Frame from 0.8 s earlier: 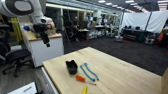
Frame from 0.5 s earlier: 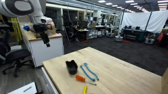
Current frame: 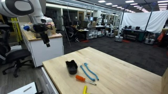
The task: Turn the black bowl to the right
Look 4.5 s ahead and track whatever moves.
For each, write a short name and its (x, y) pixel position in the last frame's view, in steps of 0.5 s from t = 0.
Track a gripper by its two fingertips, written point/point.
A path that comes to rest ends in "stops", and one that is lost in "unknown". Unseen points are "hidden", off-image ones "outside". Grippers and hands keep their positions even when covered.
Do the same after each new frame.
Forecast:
black bowl: (72, 67) (72, 67) (72, 67) (72, 67) (72, 67) (72, 67) (71, 67) (71, 68) (68, 67) (63, 66)
robot gripper: (48, 45)/(49, 47) (49, 50)/(55, 51) (56, 57)/(66, 56) (60, 64)/(70, 61) (60, 69)/(71, 65) (60, 72)/(71, 67) (64, 72)/(71, 68) (65, 72)/(67, 71) (61, 69)/(62, 69) (56, 66)/(57, 67)

